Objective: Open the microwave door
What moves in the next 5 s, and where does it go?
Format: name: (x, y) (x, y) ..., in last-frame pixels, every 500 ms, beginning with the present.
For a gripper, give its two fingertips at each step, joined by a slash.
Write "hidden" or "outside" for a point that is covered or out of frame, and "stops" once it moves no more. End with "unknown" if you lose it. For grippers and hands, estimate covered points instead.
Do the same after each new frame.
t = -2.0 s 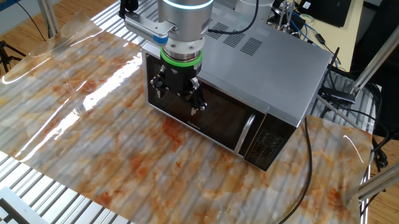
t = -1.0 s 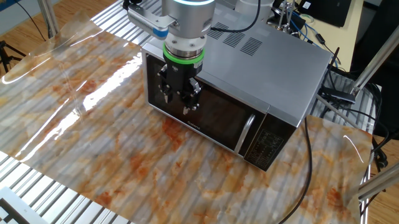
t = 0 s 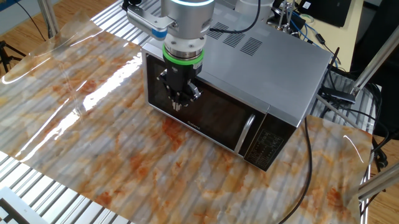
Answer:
robot gripper: (174, 108)/(178, 111) (181, 112)/(184, 114) (188, 115)/(191, 117) (193, 118)/(196, 120) (204, 124)/(207, 126) (210, 127)/(213, 129) (214, 130)/(217, 132) stops

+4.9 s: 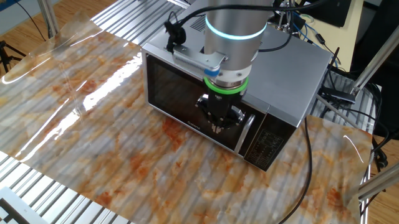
robot gripper: (214, 131)/(218, 133) (218, 133)/(222, 134) (227, 136)/(231, 138) (231, 138)/(235, 140) (233, 138)/(241, 142) (236, 138)/(246, 144) (234, 132)/(249, 141) (237, 129)/(253, 140) (239, 129)/(252, 137) (239, 129)/(251, 136) (240, 129)/(249, 135)

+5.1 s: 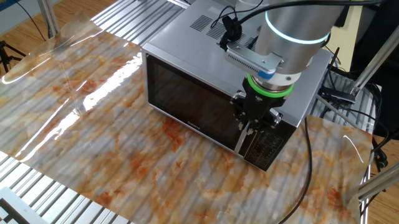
microwave door with silver handle: (199, 104) (199, 104) (199, 104) (197, 107) (196, 109) stops
robot gripper: (240, 129)/(249, 134) (240, 129)/(249, 134) (240, 130)/(248, 135) (234, 136)/(242, 141) (229, 141)/(238, 146) (224, 144)/(233, 150) (217, 144)/(231, 156) (210, 146)/(227, 162) (197, 144)/(215, 158) (186, 140)/(204, 151) (172, 131)/(190, 141)

